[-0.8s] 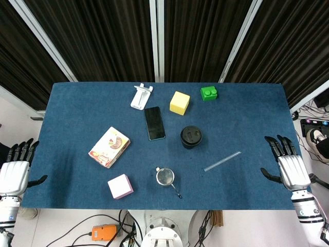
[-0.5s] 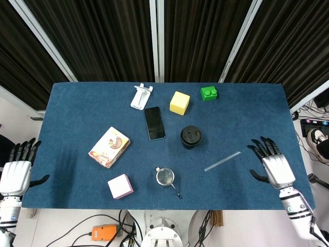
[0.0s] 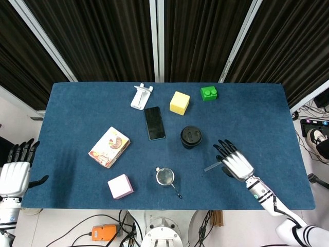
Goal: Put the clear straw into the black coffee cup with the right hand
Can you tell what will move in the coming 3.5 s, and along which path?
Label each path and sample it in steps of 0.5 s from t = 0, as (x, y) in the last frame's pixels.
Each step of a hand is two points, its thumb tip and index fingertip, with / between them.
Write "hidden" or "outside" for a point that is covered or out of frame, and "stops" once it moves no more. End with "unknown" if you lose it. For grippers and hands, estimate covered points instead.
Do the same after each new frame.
clear straw: (223, 162) (223, 162) (223, 161) (222, 152) (202, 126) (195, 125) (190, 125) (192, 130)
right robot hand: (223, 168)/(217, 157) (217, 166)/(211, 158) (216, 164)/(212, 158) (216, 156)/(216, 151) (203, 128)/(203, 123) (196, 127)/(196, 122) (192, 128)/(190, 120) (194, 131)/(190, 115)

